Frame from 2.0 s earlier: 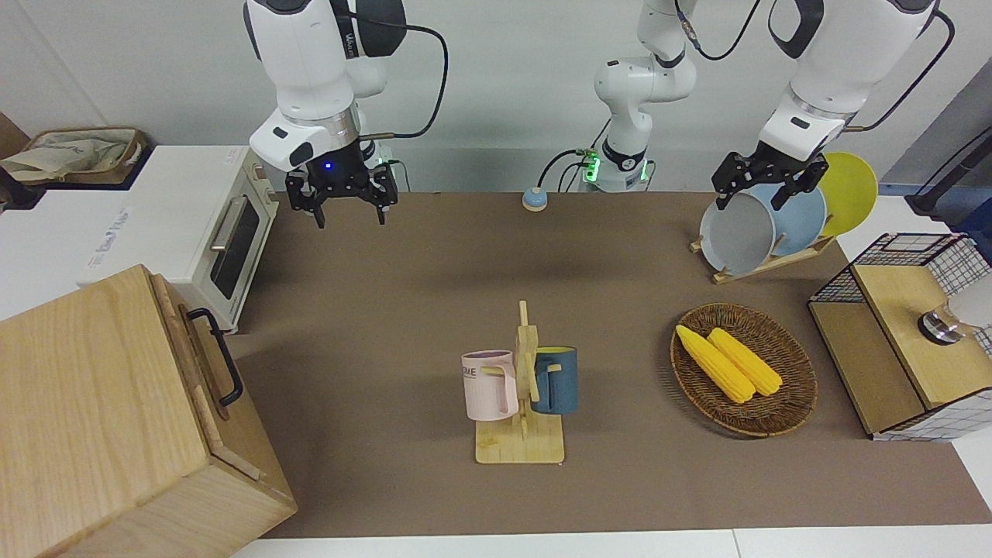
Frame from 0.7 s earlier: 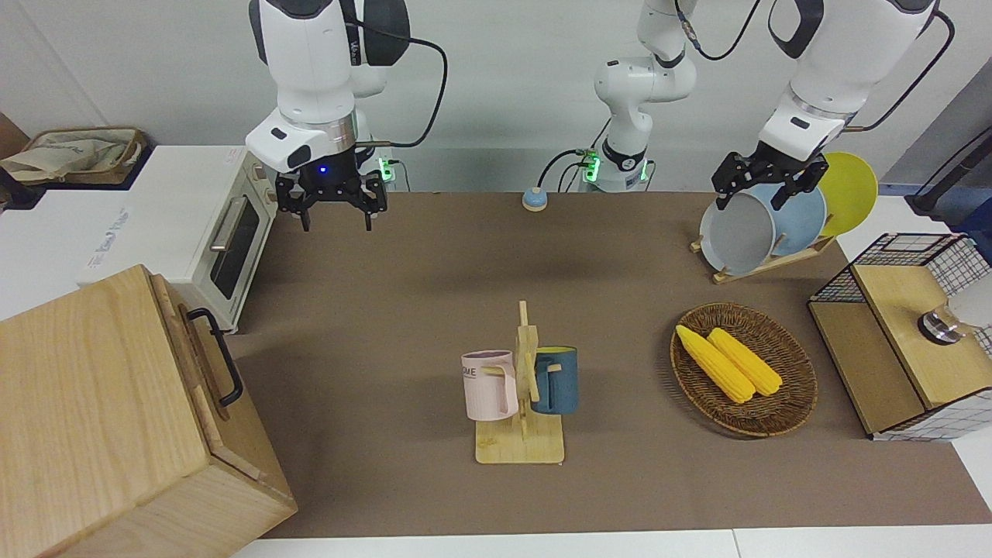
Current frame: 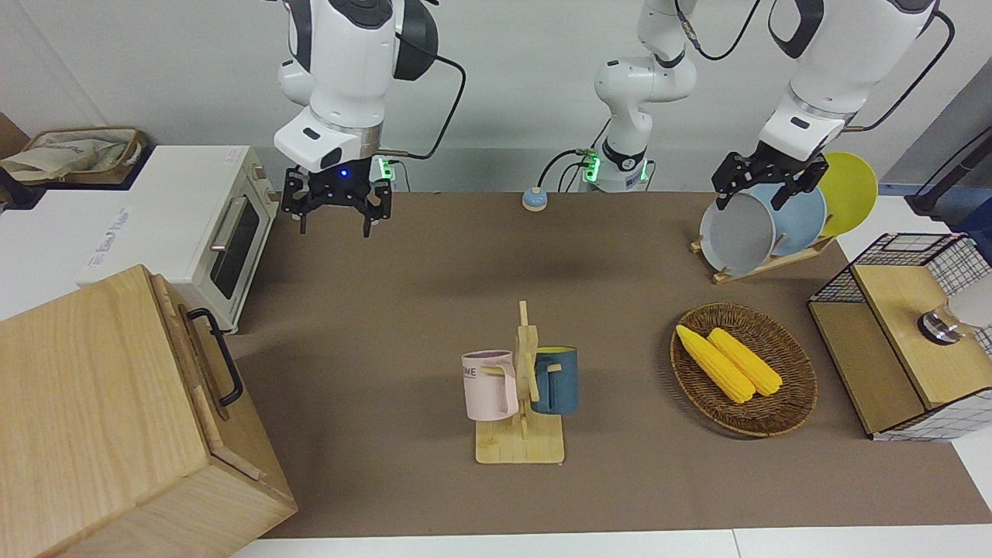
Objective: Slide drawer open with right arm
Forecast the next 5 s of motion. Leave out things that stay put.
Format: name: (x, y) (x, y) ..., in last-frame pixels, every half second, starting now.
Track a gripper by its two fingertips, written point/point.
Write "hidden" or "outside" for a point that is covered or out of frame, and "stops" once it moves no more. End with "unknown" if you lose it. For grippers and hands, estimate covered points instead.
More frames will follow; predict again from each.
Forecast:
wooden drawer with black handle: (118, 412) (118, 412) (118, 412) (118, 412) (118, 412) (118, 412) (118, 412) (118, 412) (118, 412) (142, 401) (170, 387)
robot's right gripper: (299, 236)/(356, 245) (278, 257)/(328, 273) (296, 286)/(331, 304) (277, 311)/(306, 333) (260, 334)/(283, 359) (234, 347)/(257, 372) (227, 354)/(250, 378) (208, 366)/(227, 382) (209, 374)/(215, 379) (212, 373)/(217, 378) (246, 355)/(250, 360)

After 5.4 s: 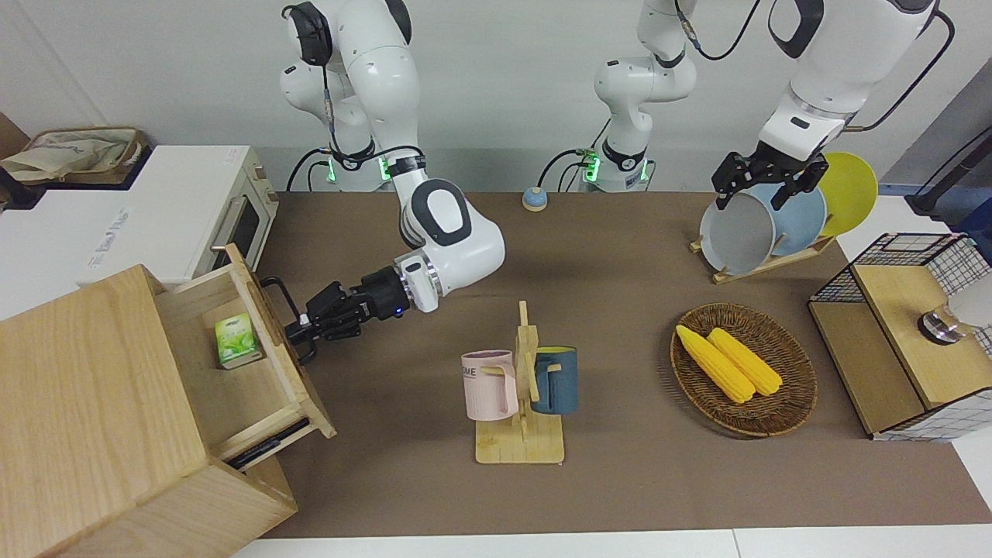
wooden drawer with black handle: (192, 377) (232, 357) (263, 342) (276, 336) stops
small green box: (237, 341) (276, 322) (308, 306) (321, 299) stops
robot's right gripper: (285, 335)/(288, 340) (327, 315)/(330, 320) (361, 297)/(364, 302) (372, 290)/(374, 295) (373, 288)/(377, 297) (381, 275)/(391, 301) (397, 270)/(407, 295) (417, 260)/(428, 283) (428, 253)/(453, 271) (420, 239)/(462, 250) (398, 235)/(448, 241)

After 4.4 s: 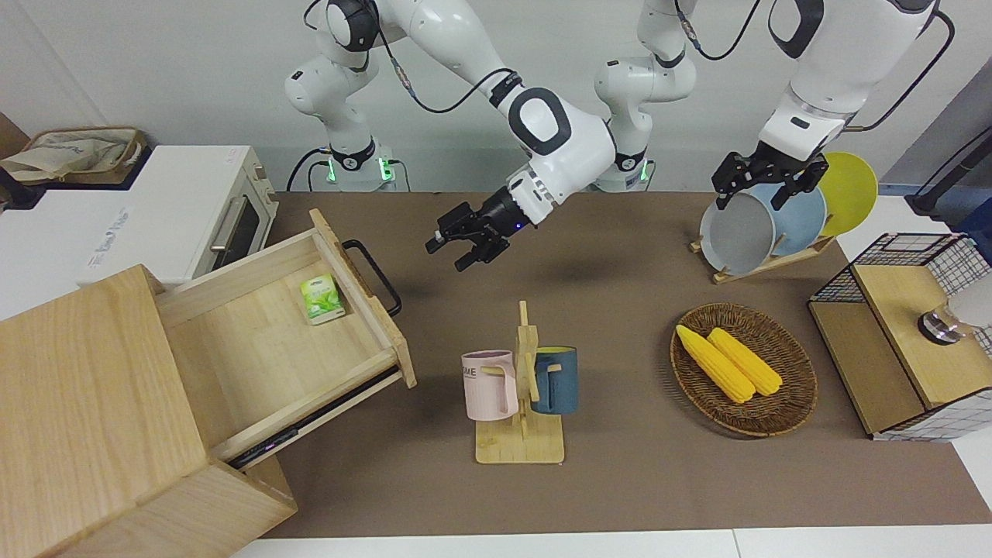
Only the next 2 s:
robot's right gripper: (425, 240)/(463, 254) (402, 235)/(451, 242) (366, 234)/(422, 235) (313, 235)/(371, 228) (250, 241)/(309, 234)

